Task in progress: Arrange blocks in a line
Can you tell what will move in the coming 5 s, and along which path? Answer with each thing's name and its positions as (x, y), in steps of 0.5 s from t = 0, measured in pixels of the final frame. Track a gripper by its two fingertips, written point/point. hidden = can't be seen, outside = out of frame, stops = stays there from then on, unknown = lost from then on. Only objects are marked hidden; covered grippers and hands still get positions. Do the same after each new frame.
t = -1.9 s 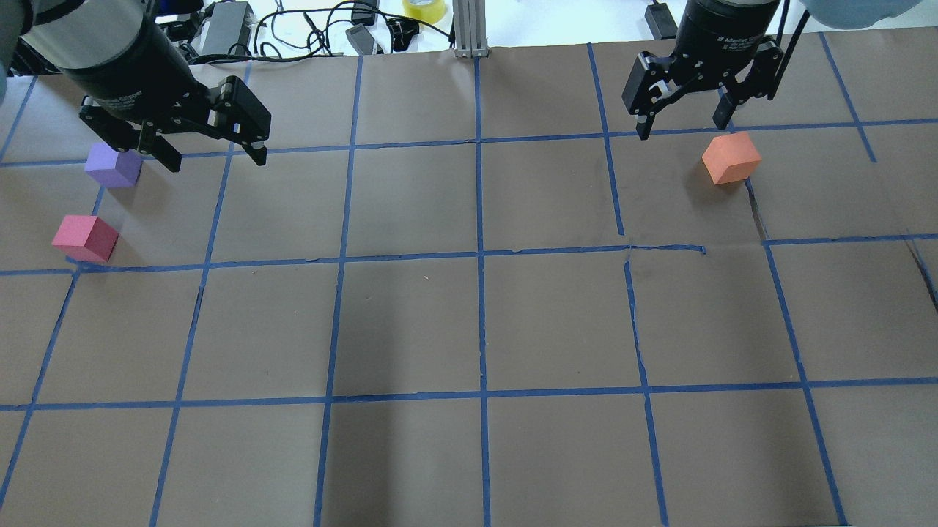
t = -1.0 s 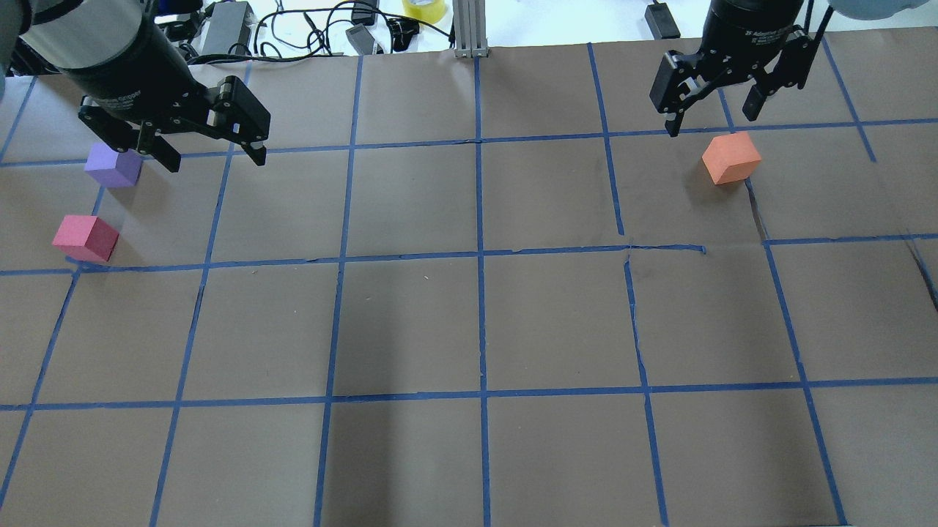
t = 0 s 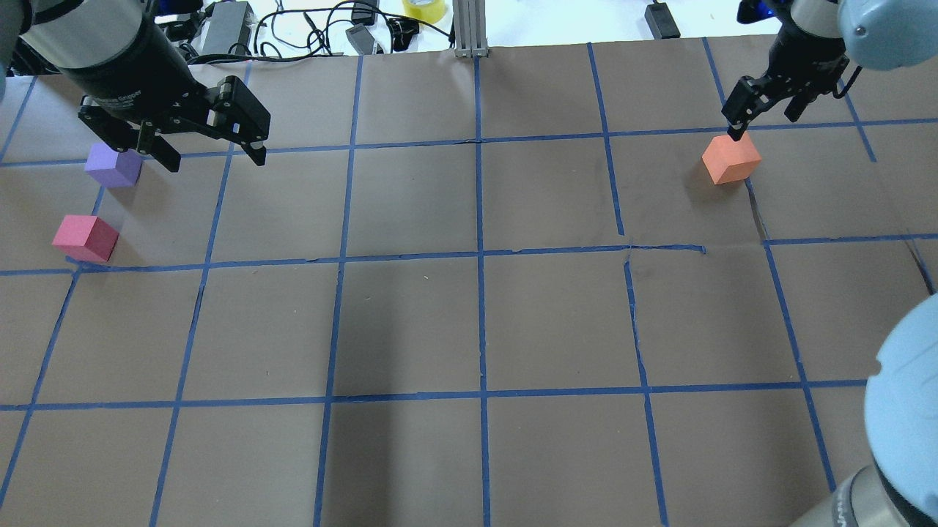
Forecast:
orange block: (731, 158) (731, 158) (731, 158) (731, 158) (731, 159) (712, 158) (644, 154) (576, 149) (522, 160) (471, 176) (463, 179)
robot's right gripper: (738, 134)/(791, 117) (740, 151)/(783, 133) (735, 153)/(776, 135) (721, 152)/(763, 137) (708, 159)/(750, 144) (716, 162)/(751, 148) (706, 150)/(734, 143) (582, 141)/(614, 140) (469, 165)/(500, 166) (452, 176)/(483, 177) (450, 173)/(480, 174)

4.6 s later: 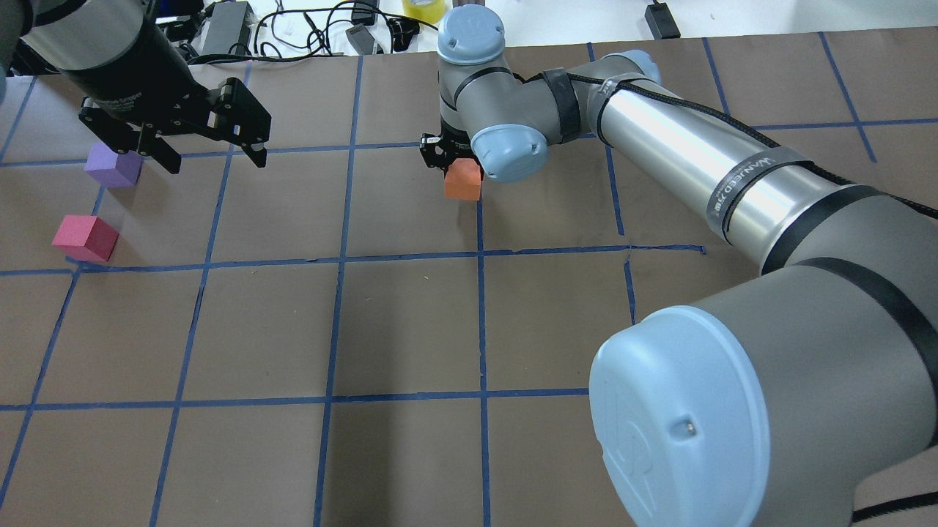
robot's left gripper: (183, 168)/(261, 161) (183, 168)/(261, 161) (185, 168)/(262, 161) (194, 167)/(270, 161) (211, 150)/(282, 144) (260, 123)/(323, 120) (343, 121)/(398, 122) (409, 140)/(460, 141) (426, 155)/(475, 153) (431, 167)/(479, 166) (432, 174)/(480, 173)
robot's right gripper: (452, 174)/(482, 175) (450, 174)/(480, 175) (451, 178)/(480, 179) (443, 181)/(491, 183) (446, 146)/(497, 151) (535, 123)/(595, 122) (632, 117)/(708, 111) (667, 125)/(756, 116) (664, 131)/(750, 121) (662, 130)/(748, 121) (659, 125)/(744, 117)

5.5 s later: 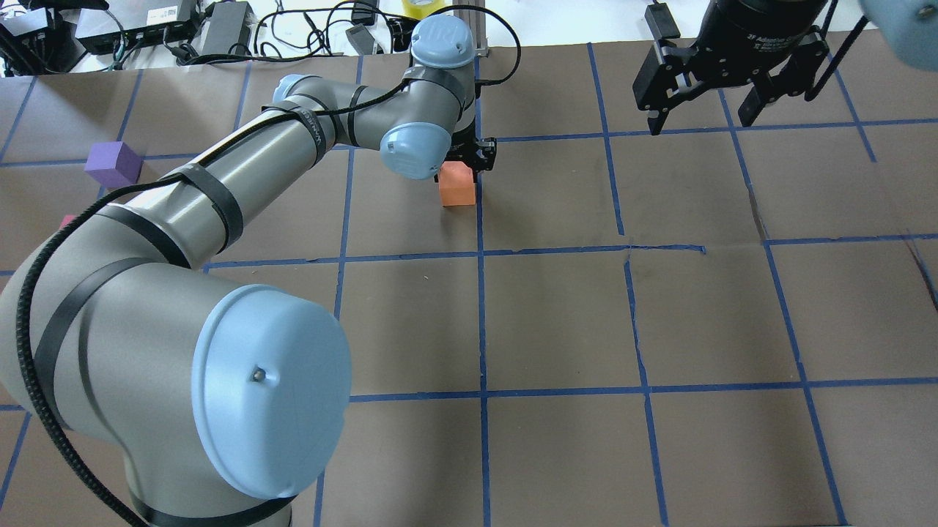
orange block: (457, 183) (456, 178) (410, 157) (301, 150) (193, 159) (116, 163) (91, 167) (86, 173) (81, 181) (87, 186) (93, 189)
robot's left gripper: (437, 177)/(475, 176) (444, 174)/(470, 173) (397, 153)/(423, 150) (286, 147)/(313, 141) (180, 159)/(209, 157) (94, 164)/(123, 166) (82, 159)/(111, 162) (74, 172)/(102, 174) (71, 179)/(99, 181) (78, 183)/(104, 185) (84, 187)/(111, 188)

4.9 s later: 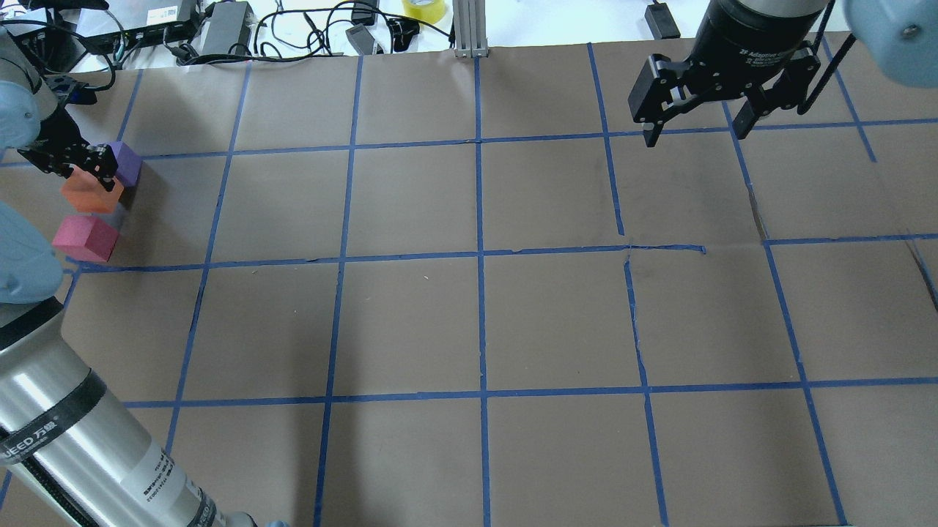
robot's left gripper: (83, 186)/(110, 188) (86, 187)/(112, 188) (87, 188)/(113, 190) (88, 190)/(114, 191) (91, 193)/(117, 195) (91, 193)/(118, 195) (85, 192)/(122, 195) (60, 182)/(111, 185) (40, 166)/(96, 170) (73, 145)/(136, 139) (142, 120)/(213, 116)

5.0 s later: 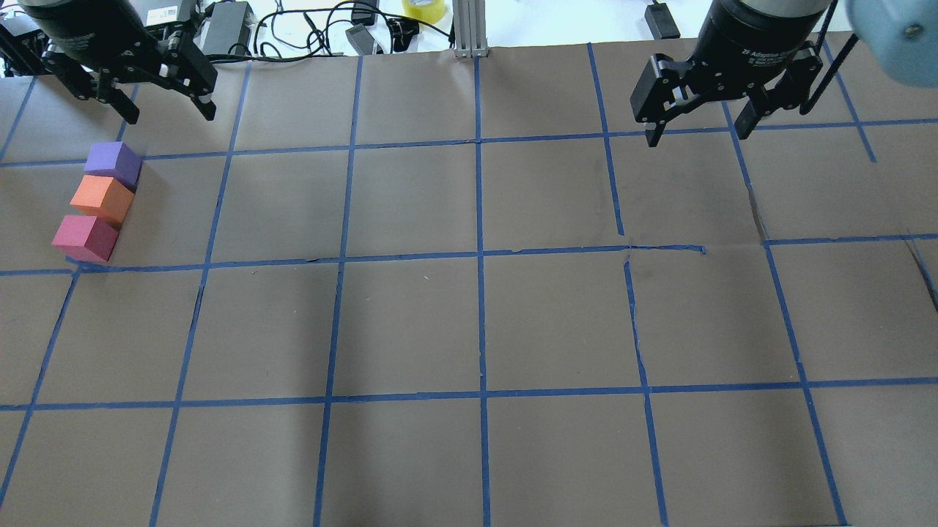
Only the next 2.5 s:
robot's left gripper: (141, 120)/(212, 116) (183, 139)/(259, 131) (179, 139)/(256, 123) (178, 142)/(256, 127) (182, 154)/(259, 139) (185, 156)/(262, 141)

